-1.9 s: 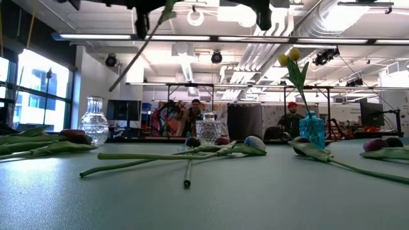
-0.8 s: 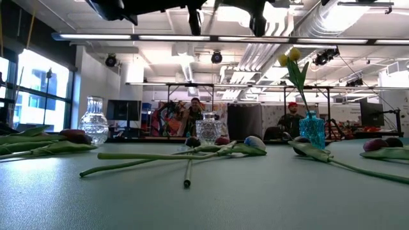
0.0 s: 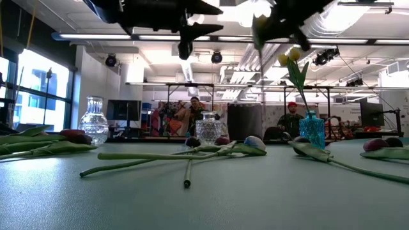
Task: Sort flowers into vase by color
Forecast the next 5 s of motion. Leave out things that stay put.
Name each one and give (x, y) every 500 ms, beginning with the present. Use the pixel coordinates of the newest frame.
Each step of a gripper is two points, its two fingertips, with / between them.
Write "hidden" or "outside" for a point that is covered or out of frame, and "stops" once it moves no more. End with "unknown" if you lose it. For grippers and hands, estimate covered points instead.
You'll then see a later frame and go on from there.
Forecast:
yellow tulip: (261, 54) (297, 53) (307, 54) (307, 54) (307, 57) (306, 73) (307, 80) (310, 85) (313, 86) (319, 86) (323, 86)
robot's left gripper: (222, 27)/(223, 15) (209, 43)/(212, 33) (206, 50)/(209, 41) (205, 53)/(208, 44) (203, 57)/(206, 49) (202, 58)/(206, 50) (201, 61)/(204, 53) (186, 81)/(191, 73) (175, 90)/(180, 83) (172, 108)/(180, 101) (192, 149)/(202, 143)
robot's right gripper: (255, 41)/(255, 41) (294, 34)/(294, 34) (304, 35)/(304, 35) (304, 33)/(304, 33) (303, 36)/(303, 36) (302, 60)/(304, 60) (297, 61)/(304, 62) (305, 57)/(320, 61) (305, 60)/(319, 67) (313, 24)/(328, 30) (309, 24)/(322, 32)

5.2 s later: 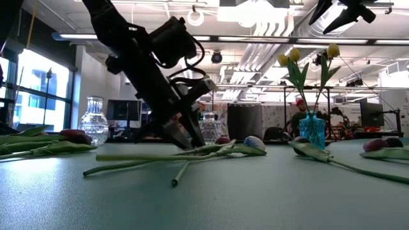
dark purple tulip: (191, 157) (169, 145) (196, 74) (200, 56) (199, 56) (203, 65) (205, 79) (204, 88) stops
robot's left gripper: (193, 156)/(201, 152) (202, 146)/(203, 146) (208, 53)/(208, 53) (201, 27)/(201, 27) (198, 27)/(199, 27) (206, 38)/(206, 38) (207, 58)/(211, 53) (207, 66)/(212, 58) (195, 48)/(200, 40) (198, 48)/(203, 40) (196, 50)/(201, 44)
robot's right gripper: (310, 25)/(323, 33) (310, 26)/(322, 34) (309, 23)/(321, 33) (295, 27)/(307, 37) (293, 29)/(306, 39) (292, 30)/(305, 40) (299, 39)/(314, 50) (347, 81)/(370, 85) (355, 124)/(382, 130) (386, 141)/(401, 140) outside

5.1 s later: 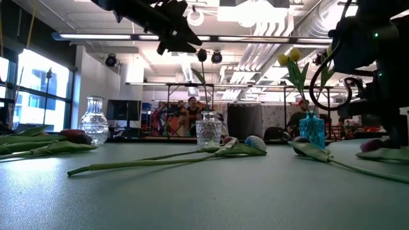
dark purple tulip: (404, 147) (399, 144) (312, 72) (259, 23) (241, 20) (233, 25) (226, 31) (211, 52) (208, 70) (207, 81) (205, 83)
pinkish red tulip: (394, 153) (392, 153) (375, 154) (378, 154) stops
robot's left gripper: (196, 51)/(201, 44) (195, 51)/(200, 45) (208, 29)/(209, 19) (227, 13)/(228, 0) outside outside (228, 7)/(228, 6) (209, 43)/(209, 43) (211, 61)/(211, 60) (206, 75)/(209, 73) (193, 70)/(198, 65)
robot's right gripper: outside (399, 148)/(400, 148) (284, 46)/(284, 46) outside outside outside outside outside outside/(254, 0) (264, 15)/(273, 21) (306, 71)/(319, 75)

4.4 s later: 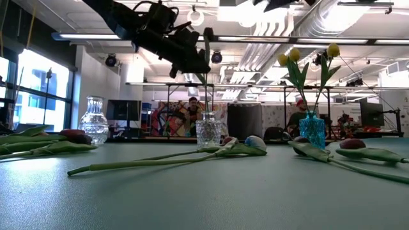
dark purple tulip: (339, 162) (339, 162) (339, 162) (334, 155) (327, 143) (319, 130) (300, 102) (273, 66) (255, 54) (235, 45) (235, 43)
robot's left gripper: (208, 71)/(210, 70) (197, 73)/(202, 68) (186, 62)/(192, 56) (190, 63)/(196, 56) (186, 68)/(192, 61) (192, 61)/(197, 53) (207, 62)/(212, 52) (220, 46)/(224, 33) (226, 36)/(230, 22) (236, 27)/(239, 13) (237, 16)/(237, 12)
robot's right gripper: (256, 5)/(263, 12) (299, 55)/(311, 59) (306, 116)/(317, 122) (305, 133)/(312, 137) (303, 152)/(310, 156) (290, 139)/(290, 139) (255, 75)/(255, 75) (241, 34)/(241, 34) (234, 23)/(234, 23) outside outside

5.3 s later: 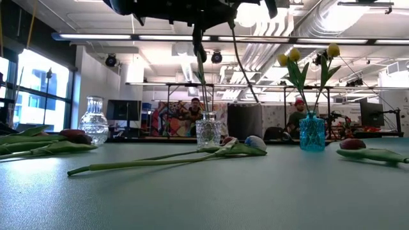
dark purple tulip: (235, 43) (224, 56) (213, 58) (204, 57) (203, 52) (202, 63) (201, 71) (198, 75) (198, 80) stops
robot's left gripper: (237, 14)/(237, 14) (226, 40)/(226, 40) (210, 47)/(210, 47) (203, 47)/(203, 47) (205, 38)/(205, 37) (204, 51)/(204, 51) (203, 58)/(209, 53) (194, 55)/(201, 50) (176, 52)/(182, 47) (152, 64)/(158, 58) (101, 87)/(111, 80)
robot's right gripper: outside outside/(244, 9) (255, 20)/(264, 28) (256, 24)/(265, 32) (256, 26)/(265, 34) (256, 26)/(265, 34) (259, 31)/(268, 39) (270, 46)/(279, 53) (276, 66)/(287, 74) (272, 91)/(283, 99) (268, 101)/(279, 109)

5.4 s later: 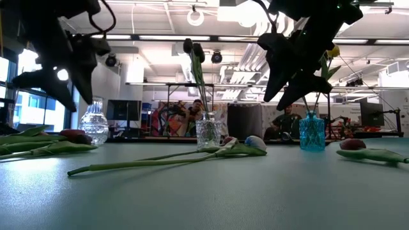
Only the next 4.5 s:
dark purple tulip: (198, 83) (198, 83) (198, 83) (198, 83) (198, 83) (198, 83) (198, 83) (198, 82) (198, 78) (200, 73)
dark purple tulip: (43, 149) (51, 147) (58, 146) (109, 111) (185, 50) (201, 46) (208, 68) (210, 76) (196, 82) (186, 85)
robot's left gripper: (76, 111)/(91, 105) (71, 142)/(86, 138) (76, 147)/(80, 146) (131, 123)/(131, 123) (187, 14)/(187, 13) (199, 9)/(199, 9) (209, 30)/(209, 30) (206, 49)/(211, 44) (192, 39)/(199, 31) (191, 37)/(197, 30)
robot's right gripper: (268, 101)/(278, 109) (272, 103)/(282, 110) (272, 103)/(283, 110) (271, 103)/(281, 110) (272, 104)/(283, 111) (272, 104)/(284, 111) (273, 104)/(285, 111) (273, 105)/(286, 112) (307, 114)/(322, 119) (352, 130)/(372, 133)

